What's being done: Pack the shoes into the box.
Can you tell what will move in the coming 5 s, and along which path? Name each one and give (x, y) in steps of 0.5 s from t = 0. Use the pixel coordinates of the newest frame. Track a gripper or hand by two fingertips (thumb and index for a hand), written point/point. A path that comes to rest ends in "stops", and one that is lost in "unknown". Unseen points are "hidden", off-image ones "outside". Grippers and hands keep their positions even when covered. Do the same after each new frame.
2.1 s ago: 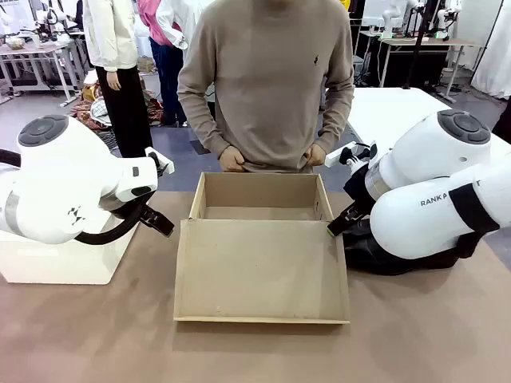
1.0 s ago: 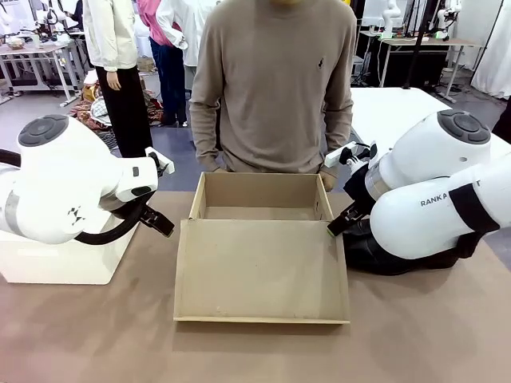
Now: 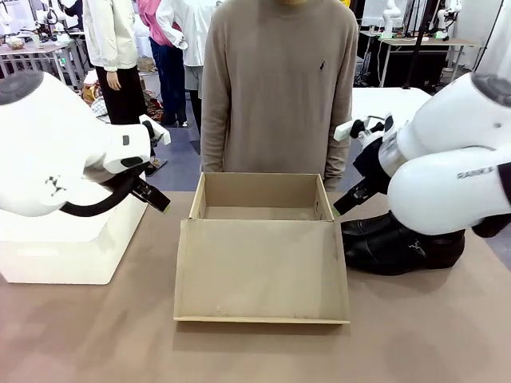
white tissue paper: (73, 212) (73, 212) (73, 212) (73, 212) (73, 212) (73, 212) (73, 212) (74, 209) (84, 174) (137, 121) (216, 121)
hand on the left: outside outside outside outside outside (196, 173)/(191, 184) (171, 142)/(162, 156) (125, 184)/(111, 201) (114, 142)/(105, 149) (147, 64)/(134, 63) (210, 75)/(202, 77)
hand on the right: outside outside outside outside outside outside outside outside (308, 172)/(312, 182) (283, 113)/(275, 142) (286, 87)/(266, 122)
robot's left gripper: (168, 213)/(140, 196) (160, 194)/(132, 175) (151, 178)/(128, 155) (139, 169)/(132, 144) (135, 156)/(136, 132) (141, 137)/(139, 118) stops
robot's right gripper: (363, 196)/(336, 213) (373, 172)/(344, 190) (377, 159)/(352, 178) (380, 146)/(366, 169) (378, 137)/(372, 158) (378, 135)/(375, 154) (378, 138)/(374, 158) (379, 139)/(375, 158) (380, 139)/(376, 159) (393, 136)/(391, 154) (412, 127)/(417, 147)

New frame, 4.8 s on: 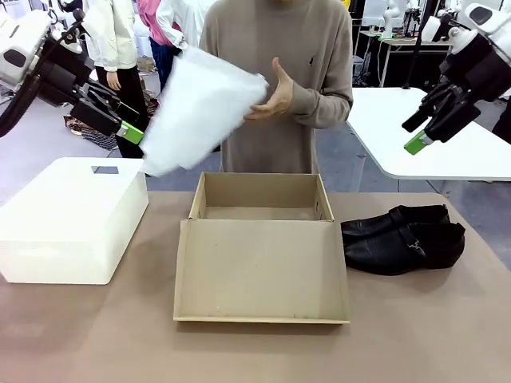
white tissue paper: (196, 109) (246, 140) (246, 147) (254, 175) (263, 197) (272, 215) (275, 232) (260, 242) (265, 245) (264, 238) (263, 239)
hand on the left: (196, 66)/(185, 58) (232, 89)/(228, 105) (249, 82)/(262, 83) (255, 127)/(262, 132) (252, 159)/(250, 167) (243, 183)/(229, 194) (229, 204)/(208, 213) (203, 210)/(190, 207) (208, 215)/(191, 219) (258, 235)/(239, 262) (263, 277)/(253, 303)
hand on the right: (275, 58)/(251, 108) (302, 130)/(290, 143) (310, 164)/(300, 176) (312, 173)/(304, 186) (314, 180)/(309, 191) (316, 186)/(316, 194) (316, 193)/(323, 200) (302, 204)/(318, 217) (258, 198)/(256, 216) (257, 209)/(260, 224) (247, 172)/(251, 203)
robot's right gripper: (406, 131)/(407, 150) (421, 124)/(430, 147) (420, 131)/(430, 153) (420, 130)/(430, 152) (420, 131)/(430, 153) (418, 142)/(428, 164) (417, 163)/(427, 185) (419, 168)/(429, 189) (418, 168)/(428, 189) (416, 180)/(425, 201) (416, 187)/(424, 207)

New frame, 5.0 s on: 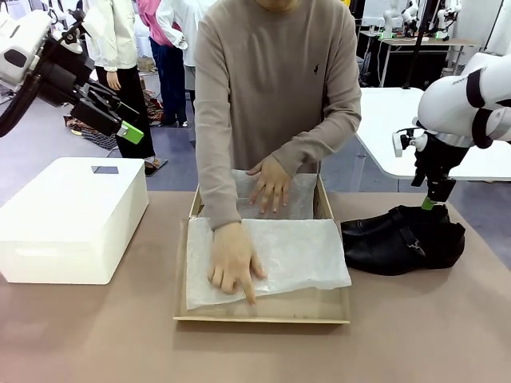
white tissue paper: (263, 239) (261, 245) (260, 250) stops
black leather shoe: (397, 226) (397, 226) (397, 226) (397, 226) (397, 226) (397, 226) (397, 226) (398, 224) (399, 223) (409, 195) (412, 166)
hand on the left: (263, 277)/(253, 303) (262, 264)/(251, 289) (250, 217)/(242, 238) (234, 178)/(234, 186) (229, 177)/(230, 187) (223, 174)/(216, 181) (218, 172)/(205, 176) outside outside outside outside
hand on the right: (247, 172)/(251, 203) (243, 193)/(253, 215) (244, 208)/(257, 223) (283, 177)/(281, 188) (292, 179)/(291, 190) (313, 186)/(315, 195) (330, 191)/(335, 199) outside outside outside outside
robot's right gripper: (416, 187)/(424, 207) (417, 189)/(425, 209) (416, 188)/(423, 208) (411, 191)/(418, 210) (407, 195)/(415, 215) (408, 200)/(417, 219) (409, 209)/(415, 221) (412, 215)/(413, 218) (414, 214)/(415, 215) (430, 192)/(431, 193) (432, 158)/(433, 159)

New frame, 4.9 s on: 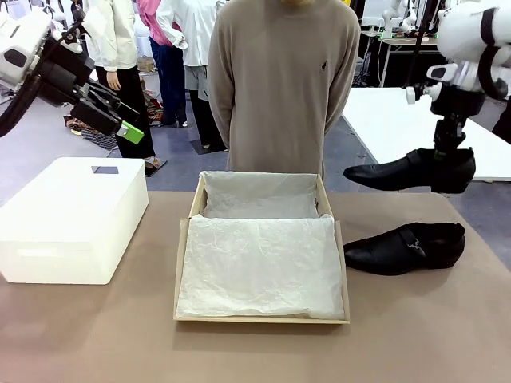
black leather shoe: (417, 172) (393, 143) (376, 141) (369, 142) (352, 148) (319, 160) (286, 172) (266, 182) (264, 189) (262, 196) (260, 205)
robot's right gripper: (434, 166)/(434, 166) (413, 135)/(413, 136) (392, 130)/(392, 130) (392, 131)/(392, 131) (373, 136)/(373, 137) (325, 143)/(325, 143) (297, 163)/(297, 163) (292, 171)/(292, 172) (291, 175)/(291, 175) (287, 186)/(287, 186) (280, 197)/(280, 198)

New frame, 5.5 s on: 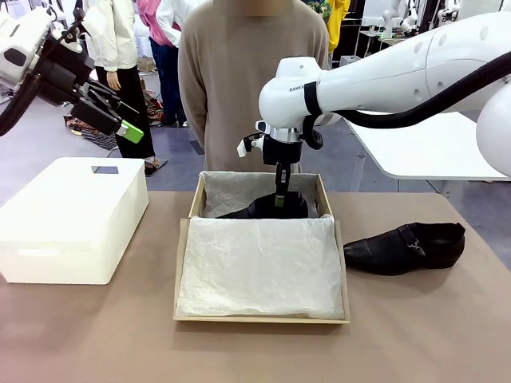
black leather shoe: (258, 215) (260, 221) (260, 221) (260, 221) (260, 221) (260, 221) (259, 217) (256, 206) (256, 206) (258, 203) (261, 203)
hand on the left: outside outside outside outside outside outside outside outside outside (232, 166)/(223, 175) (242, 171)/(230, 177)
hand on the right: outside outside outside outside outside outside (271, 159)/(272, 169) (274, 177)/(271, 183) (275, 197)/(269, 201) (271, 199)/(273, 206) (275, 203)/(277, 212)
robot's right gripper: (280, 204)/(280, 205) (282, 198)/(281, 207) (286, 182)/(286, 196) (286, 181)/(286, 194) (298, 156)/(298, 170) (346, 143)/(347, 160) (379, 152)/(383, 170) (380, 154)/(384, 172) (382, 155)/(386, 173) (400, 167)/(407, 187) (410, 182)/(416, 203)

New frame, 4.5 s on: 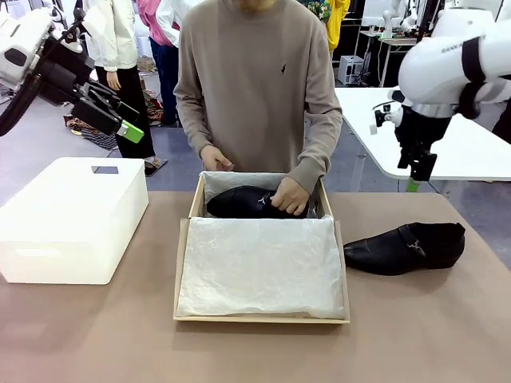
hand on the left: (232, 166)/(223, 175) (242, 171)/(230, 177) (235, 175)/(232, 179) (229, 186)/(238, 187) (251, 188)/(255, 203) (262, 182)/(254, 214) (256, 165)/(247, 193) (248, 134)/(243, 150) (233, 161)/(228, 171) outside outside
hand on the right: (271, 199)/(273, 206) (275, 203)/(277, 212) (293, 178)/(291, 187) (308, 166)/(306, 177) (290, 195)/(294, 207) (270, 198)/(281, 216) (277, 173)/(287, 196) (295, 138)/(299, 158) (319, 171)/(323, 182) (327, 189)/(332, 197) outside
robot's right gripper: (400, 167)/(407, 187) (410, 182)/(416, 203) (410, 181)/(416, 202) (411, 182)/(417, 203) (429, 190)/(436, 211) (438, 201)/(446, 222) (434, 208)/(442, 229) (429, 213)/(437, 235) (425, 216)/(433, 237) (422, 220)/(430, 241) (421, 227)/(428, 244)

